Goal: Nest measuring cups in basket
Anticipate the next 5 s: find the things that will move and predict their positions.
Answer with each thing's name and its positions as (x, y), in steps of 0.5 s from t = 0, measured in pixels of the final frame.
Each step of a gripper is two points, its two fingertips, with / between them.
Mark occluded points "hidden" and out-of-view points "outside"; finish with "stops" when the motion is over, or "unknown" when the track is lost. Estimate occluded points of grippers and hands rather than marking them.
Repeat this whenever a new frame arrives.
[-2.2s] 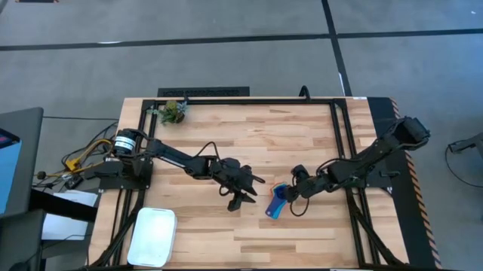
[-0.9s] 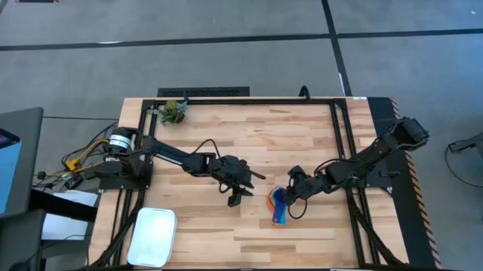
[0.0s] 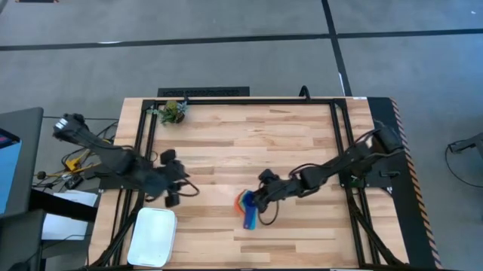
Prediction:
stack of colourful measuring cups: (247, 208) (214, 220) (189, 224) (172, 223) (168, 217) (170, 224) (177, 234) (183, 244) (183, 244) (180, 242) (186, 247)
robot's left gripper: (192, 177)/(193, 183) (166, 183)/(166, 184) (158, 187)/(158, 187) (151, 180)/(151, 180) (153, 179)/(153, 179) (155, 188)/(155, 188) (151, 217)/(151, 217) (161, 224)/(161, 224) (163, 220)/(163, 220) (148, 213)/(148, 213) (144, 203)/(145, 205)
robot's right gripper: (251, 197)/(253, 194) (216, 208)/(218, 205) (188, 215)/(190, 211) (173, 213)/(175, 209) (169, 205)/(170, 200) (171, 216)/(172, 211) (173, 224)/(173, 219) (178, 233)/(179, 228) stops

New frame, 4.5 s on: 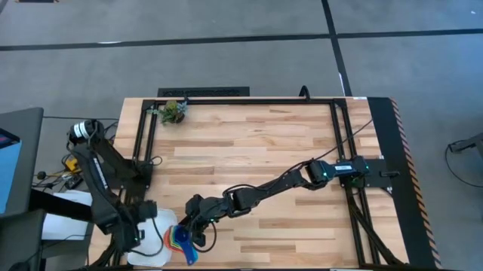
stack of colourful measuring cups: (180, 242) (186, 247) (191, 251) (191, 251) (186, 236) (183, 222) (186, 223) (191, 223) stops
white plastic basket: (152, 237) (152, 237) (155, 237) (167, 234) (171, 233) (172, 232) (173, 232) (175, 231) (176, 230) stops
robot's left gripper: (148, 213)/(148, 213) (144, 203)/(145, 205) (146, 199)/(147, 205) (160, 202)/(160, 202) (167, 203)/(167, 205) (166, 199)/(168, 206) (166, 196)/(168, 205) (167, 196)/(169, 204) (167, 196)/(169, 204) (166, 197)/(168, 205) (171, 211)/(171, 220)
robot's right gripper: (178, 231)/(178, 226) (179, 233)/(179, 228) (186, 243)/(186, 238) (187, 242)/(188, 237) (183, 227)/(184, 222) (181, 212)/(182, 207) (182, 212)/(183, 207) (187, 213)/(188, 208) (190, 212)/(192, 207) (191, 214)/(195, 205) (211, 228)/(213, 220)

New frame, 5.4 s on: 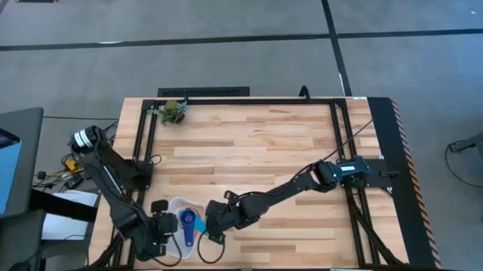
stack of colourful measuring cups: (191, 224) (193, 226) (195, 228) (196, 229) (196, 230) (197, 231) (197, 232) (198, 231) (196, 227) (182, 208) (176, 197)
white plastic basket: (180, 228) (182, 228) (185, 228) (185, 228) (185, 228) (186, 229) (186, 230) (187, 230) (185, 227) (177, 213) (177, 205)
robot's left gripper: (173, 227)/(172, 236) (185, 231)/(184, 240) (186, 233)/(185, 242) (181, 237)/(180, 246) (184, 235)/(183, 244) (189, 230)/(188, 239) (189, 231)/(188, 240) (186, 214)/(186, 223) (182, 207)/(182, 215) (163, 201)/(165, 208) (163, 199)/(165, 207)
robot's right gripper: (214, 221)/(216, 216) (210, 226)/(212, 220) (206, 231)/(207, 226) (211, 230)/(212, 225) (216, 225)/(217, 220) (211, 232)/(212, 227) (209, 235)/(210, 230) (215, 232)/(216, 227) (227, 225)/(228, 220) (234, 217)/(236, 212) (234, 214)/(235, 211)

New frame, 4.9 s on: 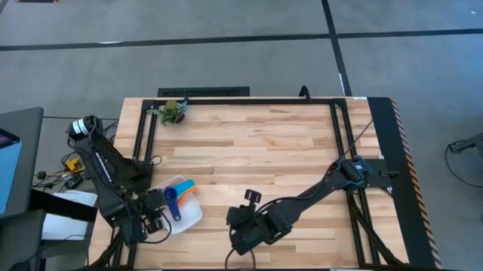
robot's left gripper: (163, 201)/(165, 209) (170, 183)/(172, 192) (168, 153)/(171, 161) (170, 154)/(171, 157) (187, 160)/(187, 160) (194, 152)/(194, 152) (189, 150)/(189, 150) (189, 157)/(189, 157) (190, 163)/(190, 163) (189, 167)/(189, 167) (189, 167)/(189, 167)
robot's right gripper: (233, 217)/(234, 213) (236, 185)/(236, 184) (244, 175)/(244, 174) (270, 155)/(270, 154) (272, 156)/(272, 155) (292, 149)/(292, 149) (298, 153)/(298, 153) (301, 158)/(301, 157) stops

